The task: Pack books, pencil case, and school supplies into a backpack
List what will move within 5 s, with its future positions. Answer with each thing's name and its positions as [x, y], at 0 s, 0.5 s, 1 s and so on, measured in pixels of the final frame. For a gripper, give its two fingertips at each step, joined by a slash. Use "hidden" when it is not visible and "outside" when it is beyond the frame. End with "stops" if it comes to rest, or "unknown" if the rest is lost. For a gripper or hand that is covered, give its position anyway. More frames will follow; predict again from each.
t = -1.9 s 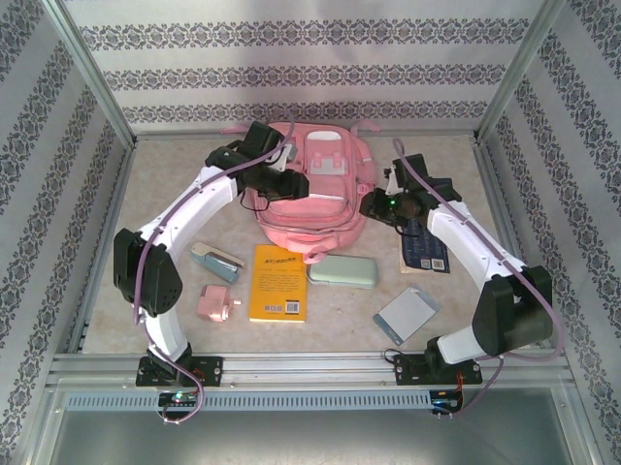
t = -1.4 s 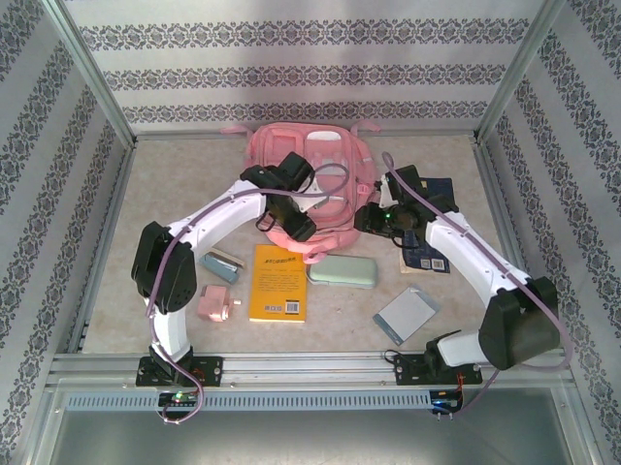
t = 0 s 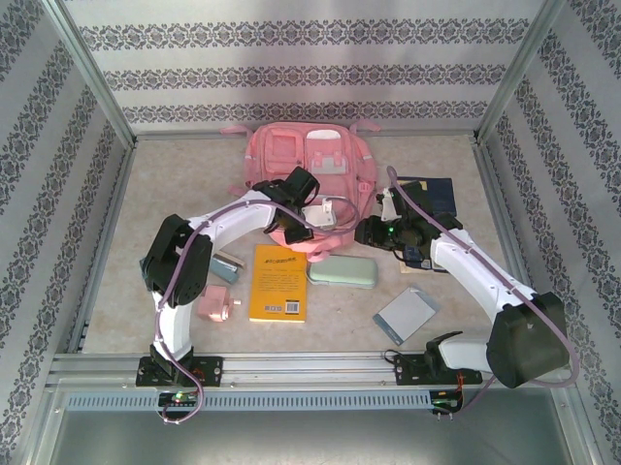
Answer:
pink backpack: [310, 188] [306, 175] [295, 179] [284, 198] [286, 201] [286, 201] [285, 200] [284, 195] [283, 194] [278, 191] [273, 188]
robot's left gripper: [311, 233]/[312, 234] [309, 202]/[310, 203] [321, 190]/[322, 190] [339, 205]/[351, 205] [298, 182]/[312, 180] [304, 202]/[317, 199] [317, 207]/[323, 205] [318, 188]/[318, 188] [311, 177]/[311, 177] [302, 176]/[302, 176] [297, 175]/[297, 175]
robot's right gripper: [354, 235]/[364, 238] [351, 230]/[361, 234] [336, 194]/[346, 200] [390, 193]/[403, 201] [372, 198]/[385, 204] [358, 205]/[370, 210] [350, 215]/[361, 219] [336, 209]/[347, 209] [260, 312]/[262, 277] [215, 317]/[219, 281] [207, 324]/[212, 289]

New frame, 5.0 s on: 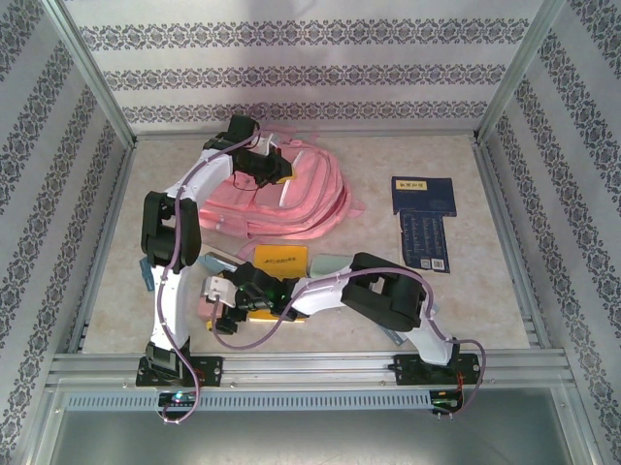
pink backpack: [273, 188] [273, 188] [272, 188] [273, 189] [277, 190] [284, 186] [291, 182] [299, 178] [306, 176] [304, 177] [298, 178]
pink pencil sharpener: [215, 303] [215, 303] [230, 294] [310, 203] [358, 190] hidden hidden hidden hidden hidden hidden
robot's left gripper: [297, 175]/[297, 175] [297, 176]/[297, 175] [296, 173]/[296, 173] [295, 162]/[295, 162] [297, 157]/[297, 157] [293, 145]/[293, 145] [294, 139]/[294, 139] [294, 128]/[294, 128] [289, 126]/[289, 125] [283, 126]/[283, 126] [282, 126]/[282, 126]
robot's right gripper: [207, 324]/[212, 289] [206, 317]/[211, 290] [224, 307]/[230, 277] [300, 215]/[321, 191] [347, 197]/[371, 187] [327, 196]/[346, 188] [281, 186]/[296, 177] [254, 182]/[270, 175] [256, 187]/[278, 177] [289, 169]/[321, 162] [354, 153]/[386, 159]

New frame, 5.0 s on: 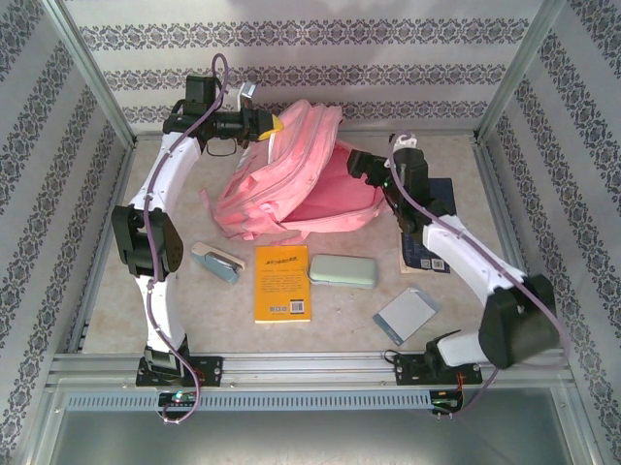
blue and white stapler: [217, 263] [217, 263] [217, 263] [217, 263] [217, 262] [217, 263] [229, 261] [270, 236] [302, 218] [332, 202] [330, 190]
robot's left gripper: [282, 126]/[282, 126] [281, 129]/[281, 129] [281, 130]/[281, 130] [280, 131]/[280, 131] [280, 132]/[280, 132] [280, 133]/[280, 133] [280, 133]/[280, 133] [280, 133]/[280, 133] [279, 135]/[280, 134] [286, 140]/[286, 139] [288, 139]/[288, 139]
robot's right gripper: [354, 153]/[385, 159] [273, 229]/[293, 205] [231, 265]/[241, 244] [217, 262]/[227, 247] [222, 262]/[228, 253] [222, 260]/[225, 255] [231, 265]/[234, 262] [273, 235]/[276, 232] [346, 201]/[349, 200] [369, 194]/[373, 194] [334, 196]/[337, 196]

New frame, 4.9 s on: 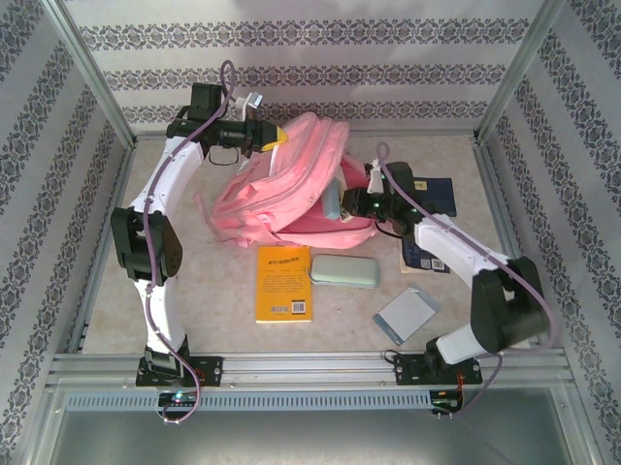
blue and white stapler: [335, 192] [316, 186] hidden hidden hidden hidden hidden hidden hidden hidden hidden
mint green pencil case: [344, 271] [344, 271] [344, 271] [344, 271] [344, 271] [344, 271] [344, 271] [344, 282] [344, 292] stops
robot's left gripper: [288, 139]/[288, 138] [288, 142]/[288, 141] [288, 139]/[288, 139] [287, 137]/[287, 136] [280, 137]/[280, 137] [278, 141]/[278, 141] stops
robot's right gripper: [340, 198]/[343, 199] [307, 189]/[310, 189] [286, 170]/[292, 172] [269, 170]/[282, 176] [291, 175]/[307, 178] [323, 212]/[342, 204] [347, 245]/[368, 248] [343, 264]/[363, 269] [334, 274]/[365, 273] [334, 288]/[361, 267] [335, 302]/[359, 277]

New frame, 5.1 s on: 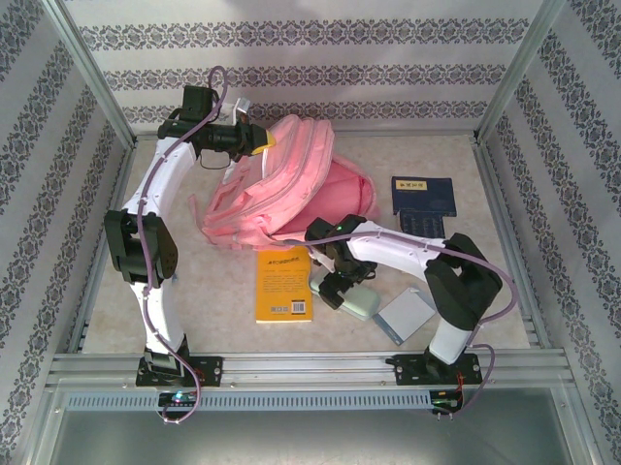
mint green pencil case: [344, 294] [344, 294] [344, 294] [356, 267] [367, 240] hidden hidden hidden hidden hidden hidden
robot's right gripper: [335, 303]/[358, 279] [332, 305]/[355, 282] [331, 309]/[354, 287] [334, 307]/[353, 289] [348, 249]/[370, 243] [337, 187]/[351, 198] [279, 180]/[301, 197] [284, 175]/[308, 189] [313, 174]/[345, 181] [365, 186]/[397, 190] [390, 284]/[424, 300]

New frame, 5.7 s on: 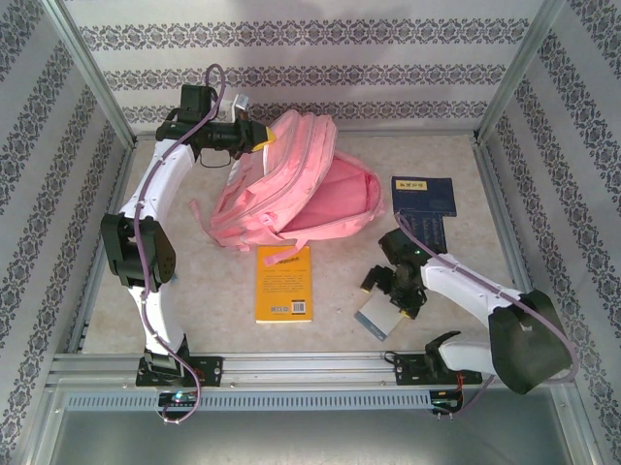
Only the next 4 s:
pink backpack: [294, 185] [293, 186] [292, 186] [292, 187] [289, 193] [289, 202] stops
flat grey calculator: [385, 310] [376, 302] [367, 294] [359, 294] [349, 291] [344, 289] [345, 290] stops
robot's left gripper: [275, 138]/[275, 138] [275, 141]/[275, 141] [275, 142]/[275, 141] [275, 142]/[275, 141] [278, 147]/[278, 147] [273, 174]/[283, 167] [319, 285]/[332, 285] [326, 282]/[337, 282] [329, 281]/[338, 282]
robot's right gripper: [366, 292]/[396, 311] [358, 270]/[392, 277] [360, 275]/[393, 274] [359, 278]/[379, 282] [364, 283]/[372, 285] [364, 288]/[377, 291] [363, 288]/[376, 294] [361, 297]/[376, 305] [364, 296]/[374, 304]

